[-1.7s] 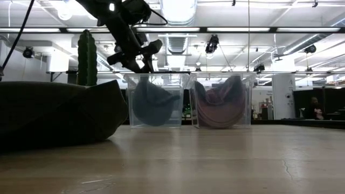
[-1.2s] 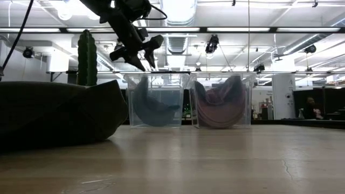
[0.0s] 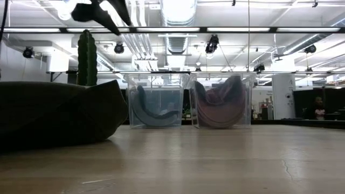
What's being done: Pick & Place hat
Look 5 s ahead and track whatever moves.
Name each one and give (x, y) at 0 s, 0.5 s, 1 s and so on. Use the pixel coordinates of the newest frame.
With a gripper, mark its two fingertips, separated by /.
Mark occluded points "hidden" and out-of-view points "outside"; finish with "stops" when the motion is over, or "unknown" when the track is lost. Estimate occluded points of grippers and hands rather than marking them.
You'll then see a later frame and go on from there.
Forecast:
robot's left gripper: (121, 34)/(131, 26) (96, 13)/(106, 1) (95, 15)/(105, 2) (94, 15)/(104, 3) (72, 25)/(86, 12) (42, 44)/(58, 37) (36, 52)/(52, 48) (31, 54)/(46, 50) (11, 78)/(35, 79) outside/(21, 93) outside/(18, 108)
robot's right gripper: outside outside outside outside/(276, 5) (279, 1)/(277, 11) stops

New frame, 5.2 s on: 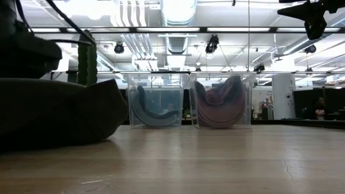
dark green cap: (57, 113) (59, 114) (62, 105) (67, 87) (96, 45) (143, 15) (158, 39) (159, 57) (161, 75) (160, 87) (157, 95)
robot's left gripper: outside/(18, 121) outside/(17, 129) (2, 134)/(13, 132) (20, 128)/(20, 128) (104, 34)/(104, 34) (132, 4)/(132, 4) (149, 42)/(149, 42) (151, 65)/(151, 65) (149, 71)/(149, 71) stops

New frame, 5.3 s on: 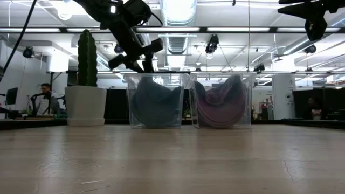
robot's left gripper: (144, 73)/(152, 70) (141, 67)/(148, 64) (149, 60)/(156, 57) (146, 79)/(154, 78) (153, 59)/(160, 56) (139, 18)/(145, 12) (110, 21)/(113, 12) (99, 58)/(101, 48) (90, 27)/(80, 15) (94, 39)/(88, 29) (101, 55)/(96, 46)
robot's right gripper: (279, 3)/(278, 10) (279, 3)/(278, 10) (279, 4)/(278, 10) (279, 5)/(278, 11) (279, 5)/(278, 12) (281, 21)/(280, 25) (281, 15)/(280, 19) (293, 6)/(290, 11) (298, 17)/(294, 22) (297, 19)/(293, 24) (289, 28)/(285, 33)

